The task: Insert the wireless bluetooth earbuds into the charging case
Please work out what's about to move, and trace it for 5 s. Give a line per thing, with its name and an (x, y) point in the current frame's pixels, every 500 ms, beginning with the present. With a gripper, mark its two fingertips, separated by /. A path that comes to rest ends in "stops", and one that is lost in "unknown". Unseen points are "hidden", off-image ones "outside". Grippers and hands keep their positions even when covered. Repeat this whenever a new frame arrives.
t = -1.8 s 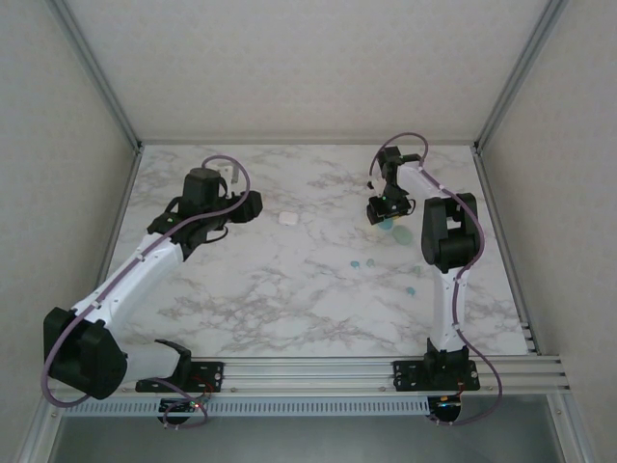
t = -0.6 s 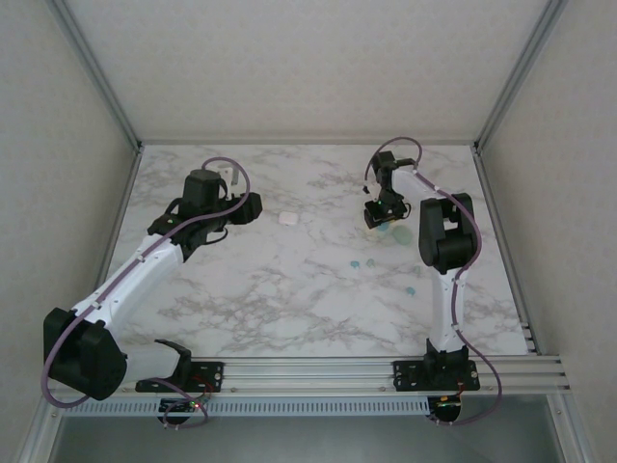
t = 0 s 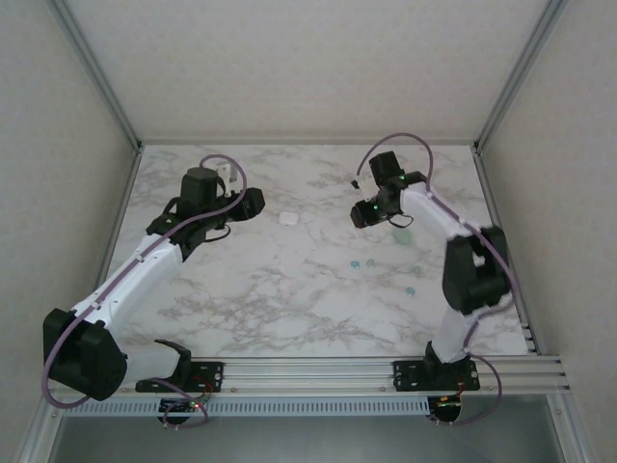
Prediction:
blue charging case: hidden (331, 207) (327, 209) (326, 209) (326, 207) (325, 201) (326, 194) stops
robot's left gripper: (240, 200)/(258, 196) (273, 188)/(287, 184) (300, 196)/(312, 196) (315, 206)/(326, 207) (317, 207)/(322, 207) (315, 199)/(318, 199) (316, 194)/(318, 193) stops
robot's right gripper: (355, 222)/(366, 217) (322, 219)/(330, 206) (317, 222)/(324, 208) (315, 220)/(322, 206) (314, 218)/(322, 204) (326, 227)/(342, 203) (324, 214)/(337, 192) (321, 211)/(332, 188) stops

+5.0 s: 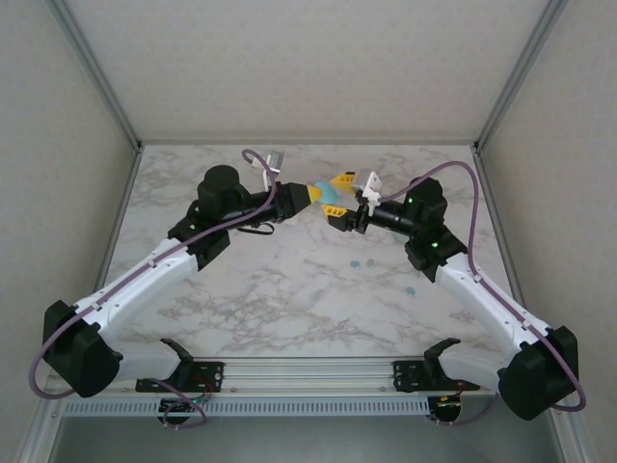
blue charging case: (325, 192) (325, 192) (320, 190) (313, 204) (308, 214) (308, 214) (307, 213) (306, 213) (305, 213) (305, 213) (303, 208)
robot's left gripper: (315, 194)/(317, 193) (315, 194)/(317, 192) (297, 201)/(309, 201) (284, 205)/(295, 227) (298, 207)/(304, 228) (302, 211)/(307, 228) (303, 210)/(307, 227) (304, 213)/(307, 226) (303, 214)/(306, 227) (302, 213)/(305, 225) (294, 205)/(299, 216)
robot's right gripper: (321, 209)/(329, 186) (321, 208)/(328, 190) (321, 204)/(325, 190) (316, 218)/(317, 207) (314, 226)/(314, 213) (314, 226)/(313, 214) (313, 226)/(312, 213) (312, 226)/(311, 213) (311, 227)/(311, 213) (311, 227)/(312, 207) (317, 221)/(324, 199)

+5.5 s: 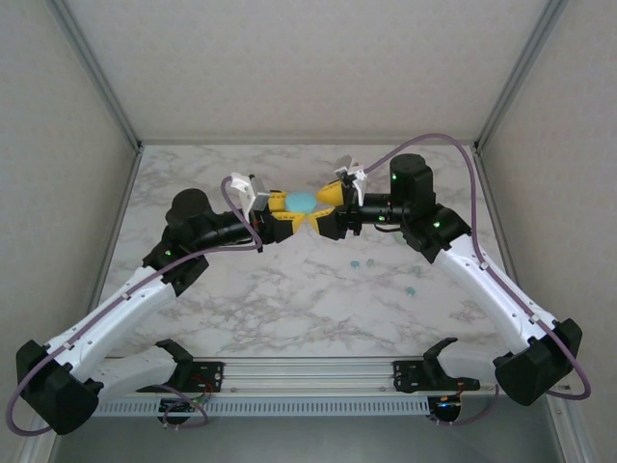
robot's right gripper: (308, 220)/(314, 201) (307, 221)/(313, 201) (307, 219)/(313, 199) (309, 216)/(315, 194) (308, 207)/(317, 187) (308, 193)/(321, 175) (364, 173)/(385, 172) (388, 249)/(402, 255) (408, 282)/(419, 292) (403, 283)/(416, 292) (400, 284)/(413, 293)

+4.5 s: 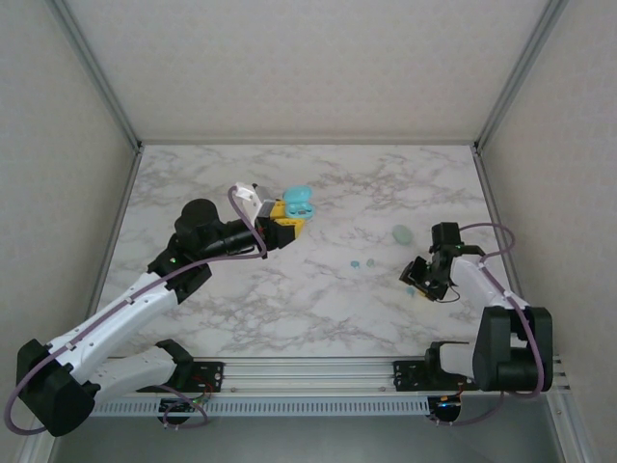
blue earbud: (411, 290) (406, 290) (402, 290) (401, 290) (400, 290) (400, 290) (400, 290) (392, 279) (361, 236) (347, 210) (322, 199)
robot's right gripper: (403, 283)/(416, 292) (400, 284)/(413, 292) (395, 284)/(406, 292) (393, 283)/(405, 290) (394, 288)/(405, 291) (392, 289)/(401, 291) (394, 290)/(402, 292) (392, 285)/(397, 286) (357, 232)/(360, 235) (347, 204)/(348, 208) (322, 192)/(323, 195)

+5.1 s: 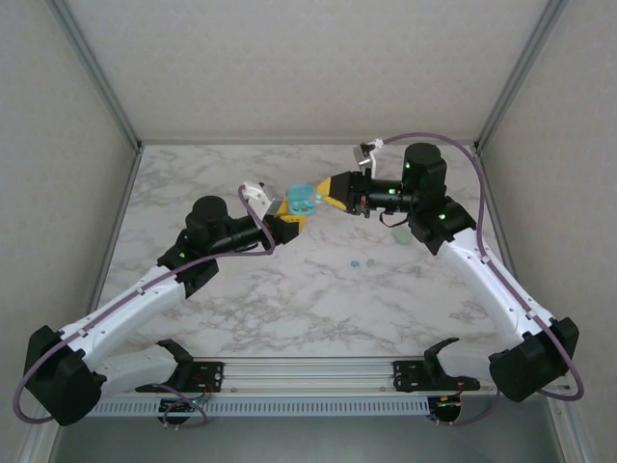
blue earbud: (318, 198) (310, 201) (303, 204) (298, 205) (298, 205) (298, 206) (298, 205) (298, 206) (297, 207) hidden hidden
robot's right gripper: (318, 192)/(319, 196) (300, 201)/(302, 203) (296, 202)/(298, 204) (296, 200)/(299, 202) (295, 202)/(298, 204) (296, 202)/(300, 205) (296, 200)/(302, 203) (296, 200)/(304, 203) (295, 205)/(303, 205) (296, 208)/(302, 206) (296, 213)/(300, 212)

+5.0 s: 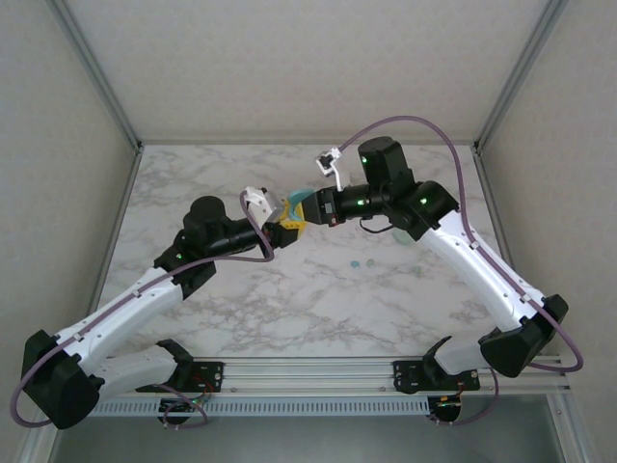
blue charging case: (301, 205) (302, 205) (298, 202) (300, 204) (303, 206) (303, 205) (304, 204) (304, 203) (302, 199) (298, 191) (296, 188)
robot's left gripper: (296, 209)/(303, 219) (297, 210)/(303, 221) (293, 207)/(301, 216) (294, 209)/(300, 219) (297, 211)/(303, 221) (299, 210)/(305, 220) (300, 210)/(306, 219) (300, 206)/(306, 216) (299, 204)/(305, 213) (295, 197)/(302, 205) (293, 194)/(301, 202)
robot's right gripper: (296, 213)/(300, 212) (297, 216)/(300, 216) (303, 211)/(307, 210) (311, 209)/(314, 209) (300, 208)/(303, 208) (296, 212)/(300, 213) (298, 208)/(304, 208) (300, 203)/(309, 203) (297, 203)/(308, 202) (296, 198)/(309, 201) (292, 191)/(305, 194)

